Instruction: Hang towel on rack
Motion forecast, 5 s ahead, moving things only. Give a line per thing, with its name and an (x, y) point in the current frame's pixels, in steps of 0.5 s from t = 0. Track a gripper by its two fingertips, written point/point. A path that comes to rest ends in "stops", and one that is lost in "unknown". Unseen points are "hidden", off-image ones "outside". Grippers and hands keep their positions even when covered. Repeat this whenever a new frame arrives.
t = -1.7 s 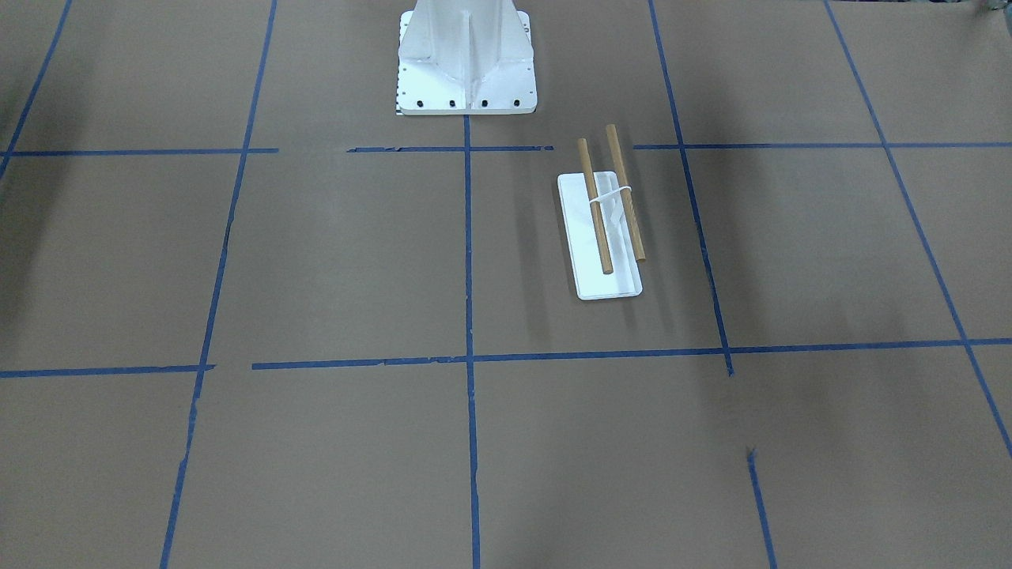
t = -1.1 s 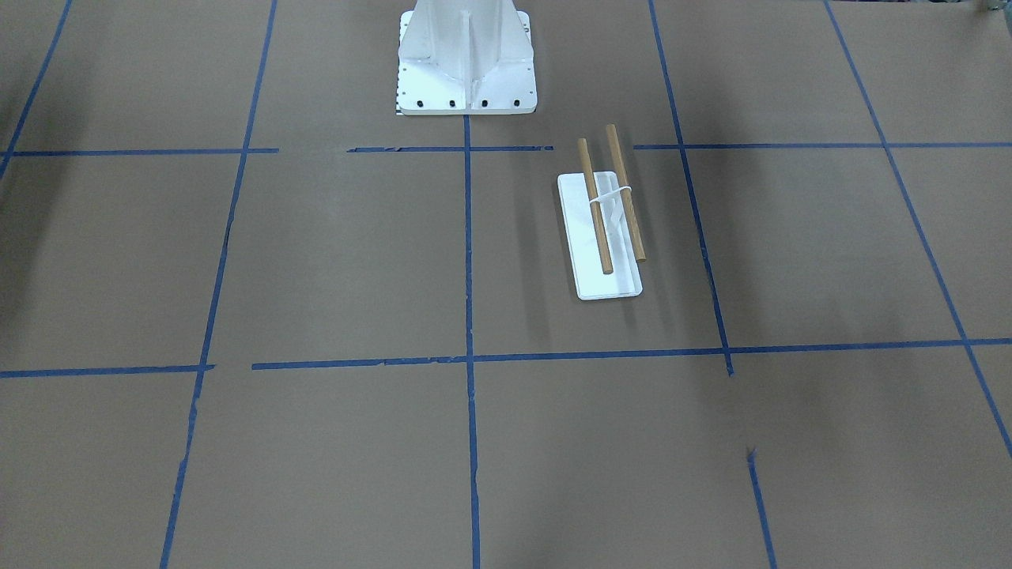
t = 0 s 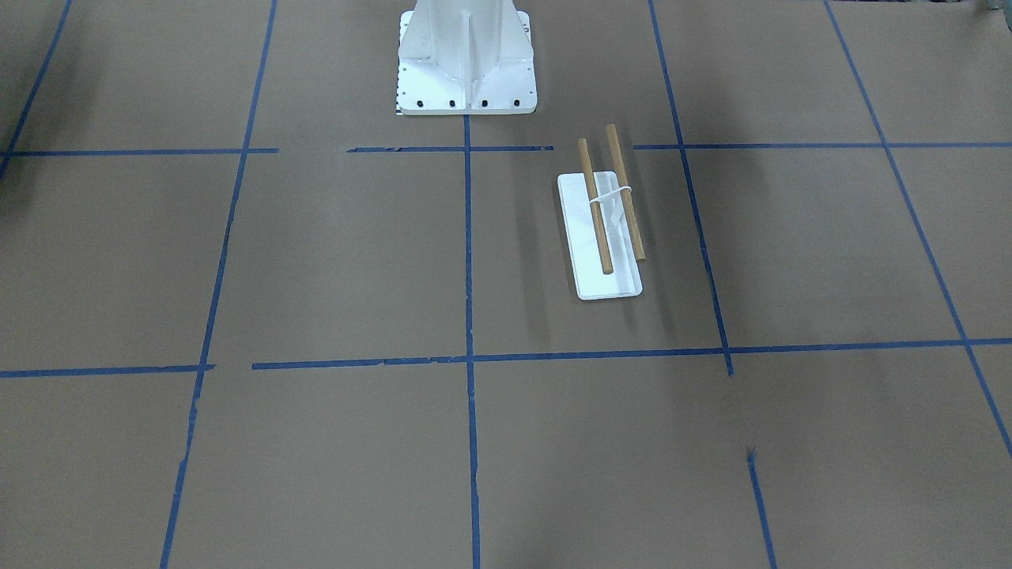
purple towel: hidden hidden hidden hidden hidden (3, 272) (39, 289) (153, 300) (305, 279) (413, 242) (443, 224)
robot's left gripper: outside outside outside outside outside outside outside outside/(977, 203) (892, 236)/(833, 206) (676, 233)/(639, 222) (554, 231)/(520, 231)
robot's right gripper: outside outside outside outside outside outside outside (109, 268)/(107, 269) (306, 226)/(304, 227) (399, 190)/(397, 192) (430, 170)/(429, 171)

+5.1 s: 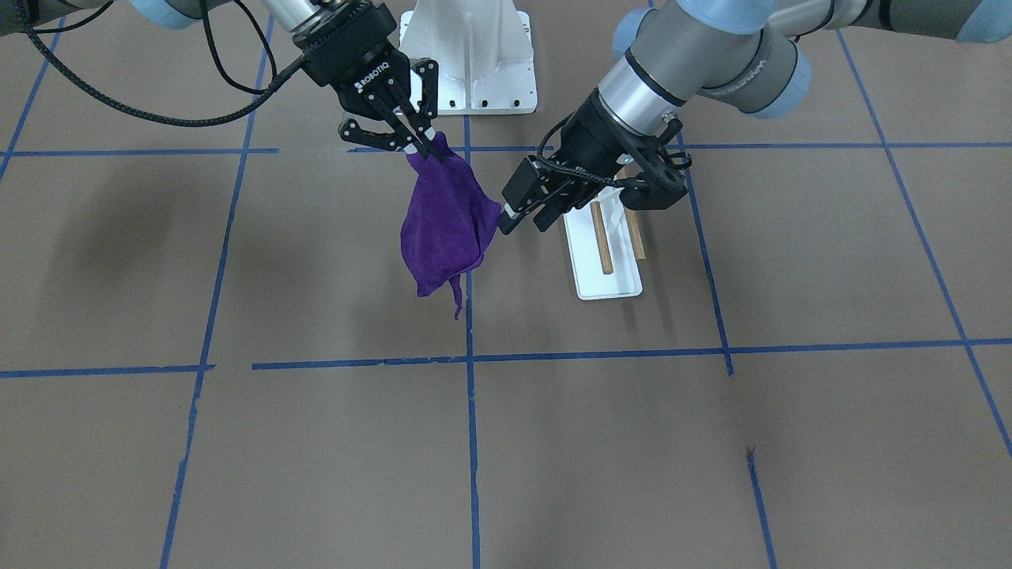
purple towel: (448, 220) (447, 211) (446, 203) (447, 197) (454, 208) (484, 212) (545, 209) (597, 207) (602, 209) stops
robot's left gripper: (538, 227)/(503, 229) (508, 217)/(474, 220) (489, 207)/(459, 208) (473, 204)/(467, 204) (474, 204)/(472, 204) (493, 195)/(492, 194) (553, 184)/(551, 183) (642, 191)/(640, 190) (672, 196)/(670, 195) (690, 203)/(663, 192) (821, 225)/(764, 203)
robot's right gripper: (437, 162)/(435, 164) (445, 149)/(444, 151) (448, 144)/(446, 146) (450, 142)/(449, 144) (450, 144)/(446, 147) (413, 148)/(373, 178) (321, 187)/(259, 221) (195, 223)/(124, 252) (120, 230)/(43, 253) (87, 227)/(8, 246) outside

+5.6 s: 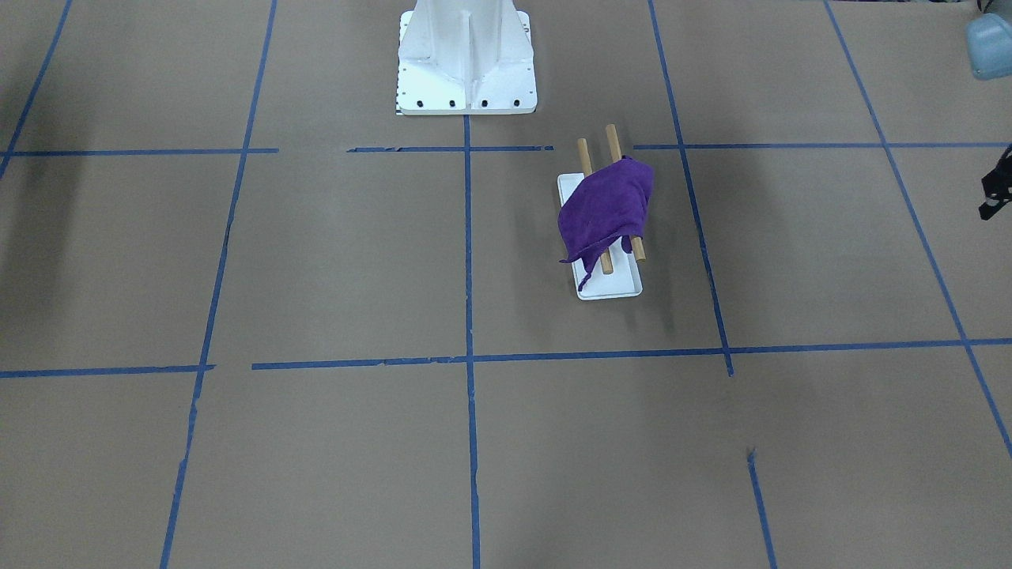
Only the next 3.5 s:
robot's left gripper: outside/(981, 217) outside outside outside stops

